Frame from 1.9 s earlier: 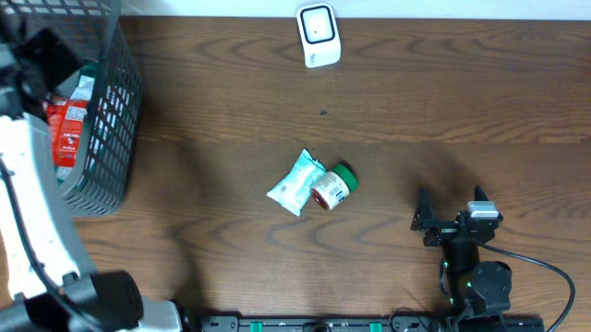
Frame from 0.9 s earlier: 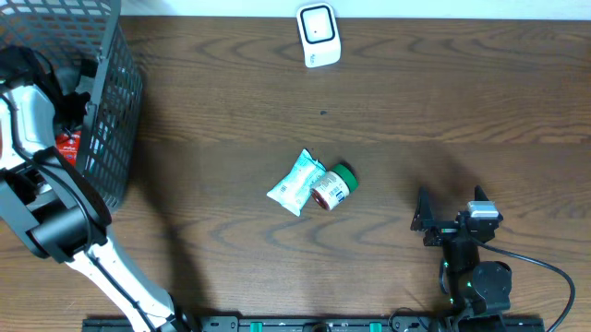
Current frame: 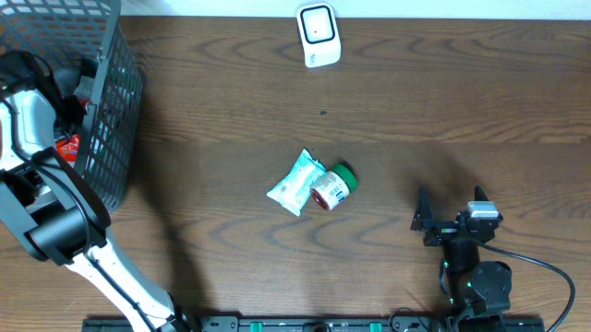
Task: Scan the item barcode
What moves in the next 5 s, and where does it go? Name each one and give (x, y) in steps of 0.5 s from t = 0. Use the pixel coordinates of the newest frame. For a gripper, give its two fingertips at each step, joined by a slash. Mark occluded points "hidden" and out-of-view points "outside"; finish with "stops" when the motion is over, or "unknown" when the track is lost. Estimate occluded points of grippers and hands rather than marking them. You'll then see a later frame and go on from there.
red snack packet: (66, 130) (31, 71) (30, 35) (151, 92) (249, 150) (254, 166) (255, 169) stops
robot's left gripper: (70, 129)/(76, 127) (26, 85)/(28, 84) (29, 58)/(32, 57) (209, 122)/(211, 122) (248, 144)/(250, 144) (243, 155)/(268, 154) (254, 139)/(255, 139) (257, 177)/(259, 177) (247, 130)/(250, 130) (222, 132)/(225, 132) (233, 157)/(236, 157)

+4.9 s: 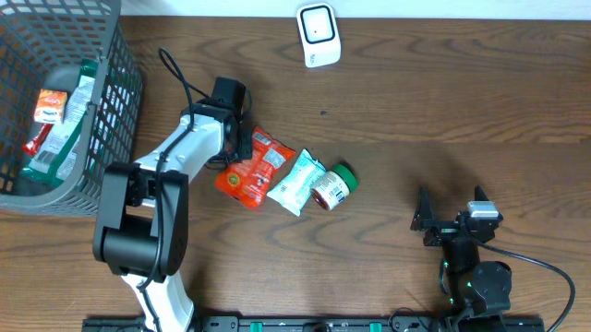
red snack packet: (255, 169) (265, 177) (274, 181) (282, 186) (287, 188) stops
light teal packet: (296, 183) (302, 182) (310, 183) (319, 185) (324, 185) stops
jar with green lid: (334, 186) (332, 185) (340, 187) (348, 189) (353, 190) stops
robot's left gripper: (234, 153)/(236, 153) (242, 169)/(245, 169) (257, 183)/(260, 183) (258, 187)/(263, 188) (222, 134)/(258, 137) (57, 42)/(114, 25) outside/(46, 43) (14, 93)/(55, 63) (22, 108)/(64, 83) (26, 104)/(60, 90) (38, 113)/(71, 100)

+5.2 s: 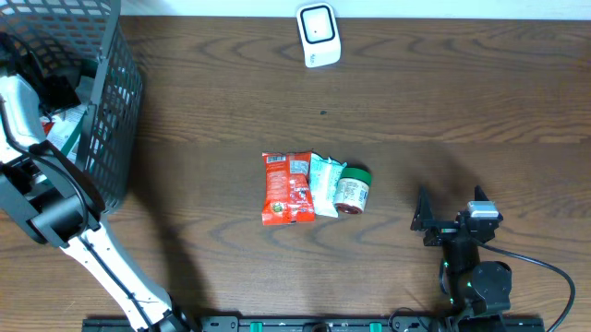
robot's left gripper: (38, 112)/(70, 99) (33, 107)/(66, 94) (22, 108)/(56, 94) (44, 123)/(64, 114) (50, 116)/(52, 115) (39, 105)/(41, 104) (28, 98)/(57, 79) (43, 117)/(69, 98) (56, 110)/(57, 109) (46, 111)/(48, 110) (88, 133)/(90, 132)

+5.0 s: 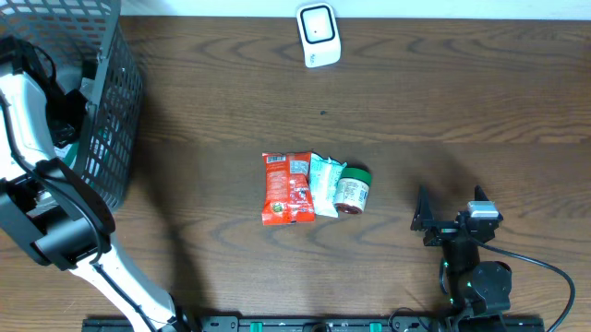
small orange and white pack: hidden hidden hidden hidden (68, 135) (68, 134) (42, 98) (123, 102) (246, 136) (288, 143) hidden
robot's left gripper: (88, 133)/(90, 132) (82, 136)/(85, 134) (70, 139)/(97, 117) (42, 123)/(73, 105) (71, 135)/(90, 124) (82, 131)/(85, 130) (36, 96)/(39, 94) (93, 94)/(98, 92) (252, 131)/(256, 132) (285, 138)/(288, 138) (280, 122)/(284, 123)

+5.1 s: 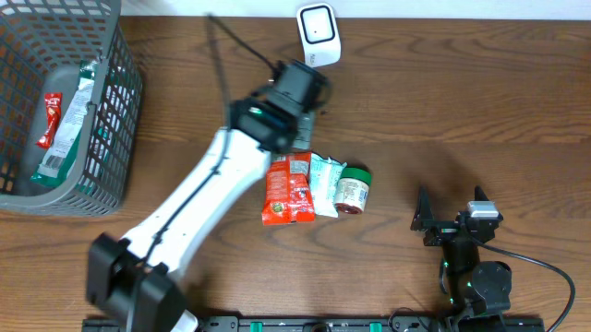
robot's left gripper: (286, 117)/(290, 118) (305, 119)/(307, 120) (308, 120)/(310, 122) (307, 121)/(314, 127) (307, 119)/(317, 128) (322, 119)/(338, 132) (313, 94)/(317, 95) (69, 55)/(108, 41) outside/(40, 88) (31, 118)/(67, 104) (40, 137)/(74, 125)

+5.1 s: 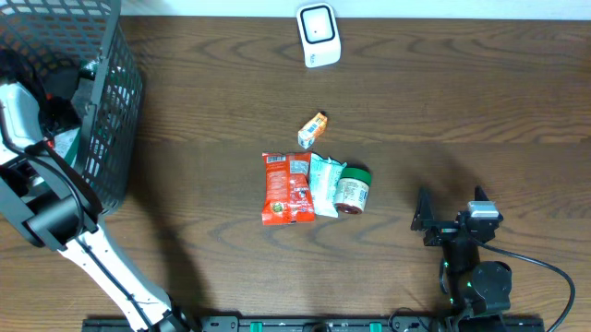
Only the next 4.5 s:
red stick sachet: (50, 120) (52, 124) (49, 140) (49, 144) (49, 144) (50, 144) (54, 140) (27, 87) (107, 63) (230, 104)
robot's left gripper: (39, 137)/(71, 125) (53, 134)/(55, 133) (6, 97)/(7, 96) outside (39, 154)/(64, 131) (42, 170)/(65, 148) (58, 169)/(64, 163) (46, 133)/(47, 131) (92, 102)/(94, 100) (227, 143)/(229, 142)

